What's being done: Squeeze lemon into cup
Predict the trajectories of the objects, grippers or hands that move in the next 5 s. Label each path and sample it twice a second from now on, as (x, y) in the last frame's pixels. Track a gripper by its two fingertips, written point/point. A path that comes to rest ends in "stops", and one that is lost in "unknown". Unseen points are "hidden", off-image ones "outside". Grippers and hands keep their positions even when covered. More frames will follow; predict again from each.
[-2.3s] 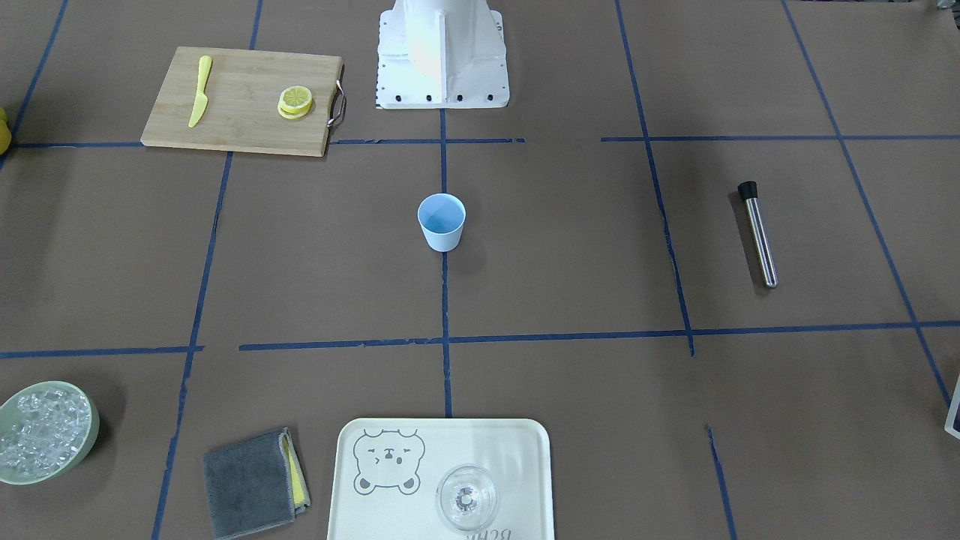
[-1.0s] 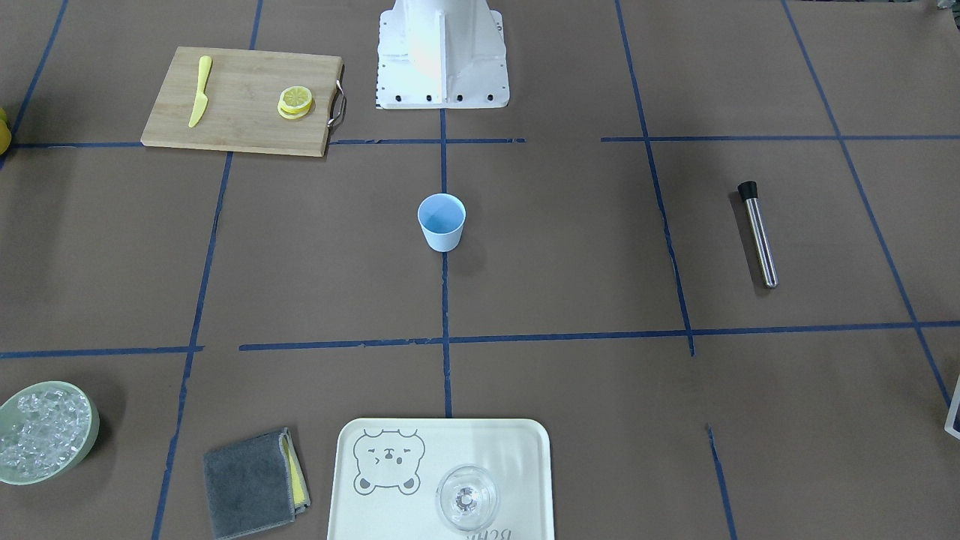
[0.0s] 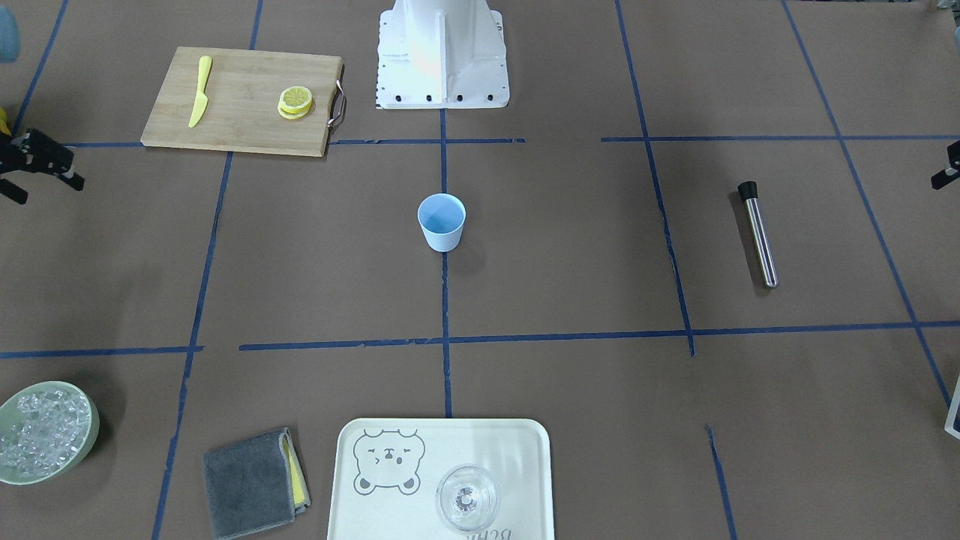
yellow lemon slice: (297, 98) (297, 98) (297, 98) (297, 98) (297, 98) (297, 97) (293, 97) (289, 96) (288, 94) (313, 96) (350, 114)
robot's left gripper: outside/(935, 184) outside/(920, 190) stops
robot's right gripper: (73, 190)/(19, 203) (189, 147)/(140, 153) (260, 115)/(214, 117) (300, 102)/(254, 100) (318, 95)/(272, 90) (315, 103)/(270, 97) (311, 106)/(272, 101) (302, 112)/(280, 108) (301, 112)/(279, 109) (319, 111)/(296, 108) (369, 123)/(345, 120)

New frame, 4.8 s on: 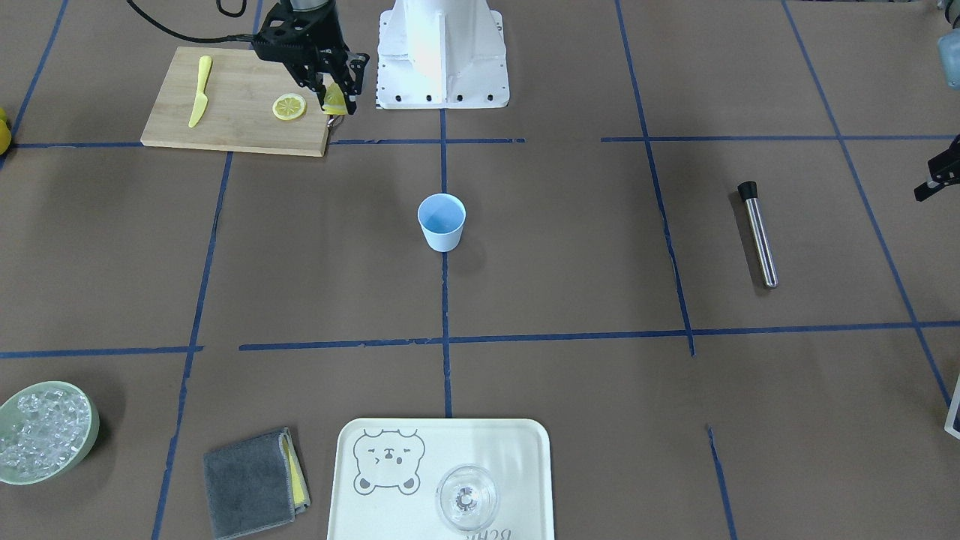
yellow lemon slice: (334, 99) (377, 139) (420, 179) (431, 192) (433, 197) (436, 207) (440, 224) stops
robot's left gripper: outside/(919, 195) outside/(919, 195) outside/(918, 195) outside/(918, 195) outside/(918, 194) outside/(918, 194) outside/(911, 195) (887, 239)/(834, 228) (814, 256)/(764, 253) (797, 261)/(753, 259) (790, 262)/(752, 260)
robot's right gripper: (348, 115)/(325, 112) (401, 147)/(377, 143) (438, 193)/(414, 188) (447, 209)/(423, 204) (449, 213)/(424, 208) (453, 213)/(420, 206) (453, 210)/(415, 202) (374, 194)/(326, 188) (274, 181)/(218, 176) (254, 181)/(198, 176) (255, 181)/(198, 176)

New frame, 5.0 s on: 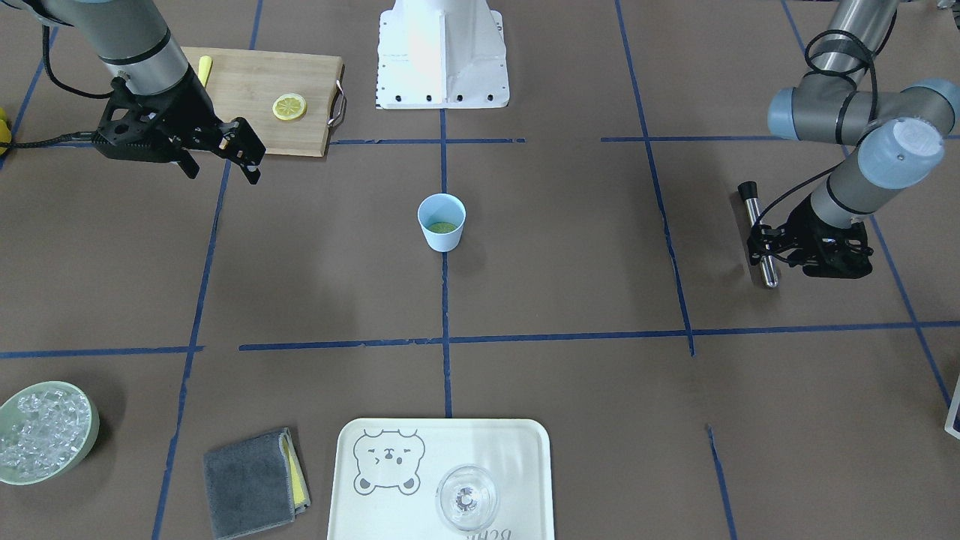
steel muddler with black tip: (758, 234) (754, 233) (747, 231) (693, 207) (596, 192) (498, 186) (440, 190) (437, 201) stops
robot's left gripper: (791, 262)/(752, 259) (780, 263)/(749, 260) (763, 262)/(748, 261) (717, 243)/(701, 239) (587, 215)/(570, 208) (483, 206)/(465, 196) (440, 191)/(421, 181) (443, 206)/(425, 198) stops
robot's right gripper: (255, 181)/(198, 176) (255, 180)/(198, 176) (255, 180)/(198, 175) (258, 177)/(201, 173) (257, 175)/(200, 171) (254, 174)/(197, 170) (249, 176)/(192, 171) (237, 176)/(180, 171) (228, 176)/(170, 171) stops

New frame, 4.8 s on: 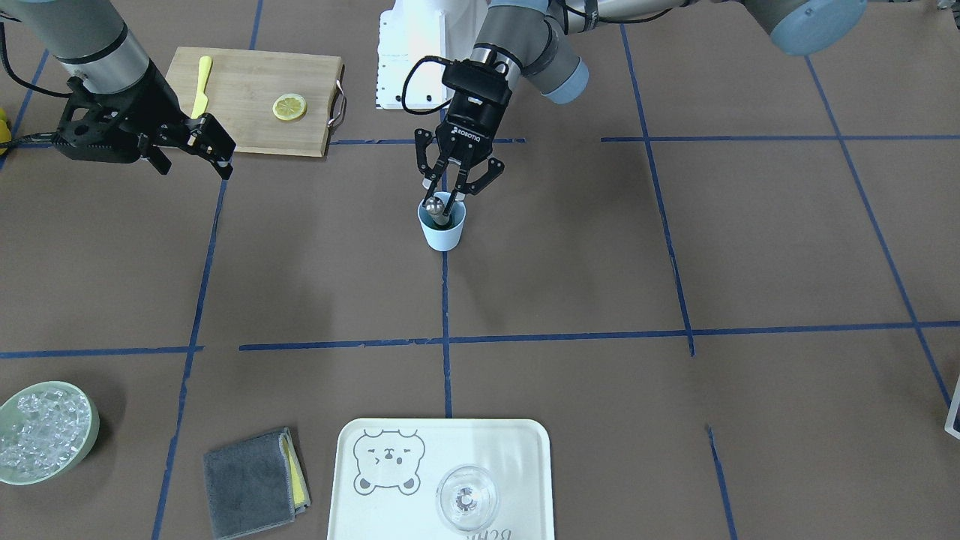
steel muddler with black tip: (438, 214) (432, 197) (427, 179) (499, 193) (590, 215) (681, 237) (715, 229) (729, 215) (731, 218) stops
robot's left gripper: (442, 213)/(425, 206) (430, 189)/(412, 180) (435, 172)/(415, 161) (494, 206)/(474, 196) (607, 267)/(588, 261) (693, 271)/(674, 270) (748, 261)/(731, 262) (742, 246)/(726, 247) (744, 249)/(729, 250) stops
robot's right gripper: (228, 176)/(170, 172) (224, 176)/(166, 171) (193, 178)/(134, 175) (181, 183)/(121, 180) (179, 184)/(119, 181) stops

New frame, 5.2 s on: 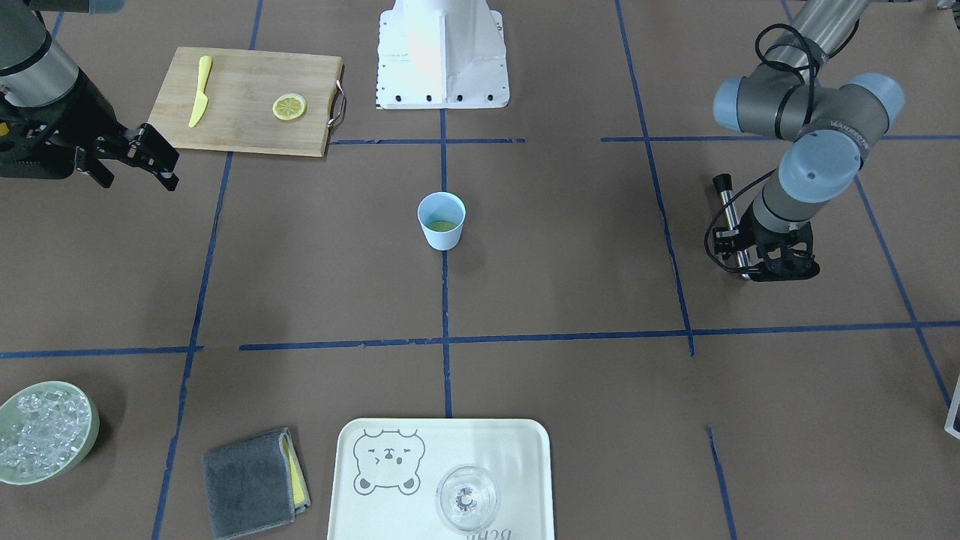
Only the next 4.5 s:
robot's left gripper: (756, 253)/(727, 254) (798, 263)/(748, 263) (928, 240)/(865, 231) outside outside outside outside stops
robot's right gripper: (173, 187)/(112, 184) (155, 189)/(93, 187) (39, 211)/outside outside outside outside stops

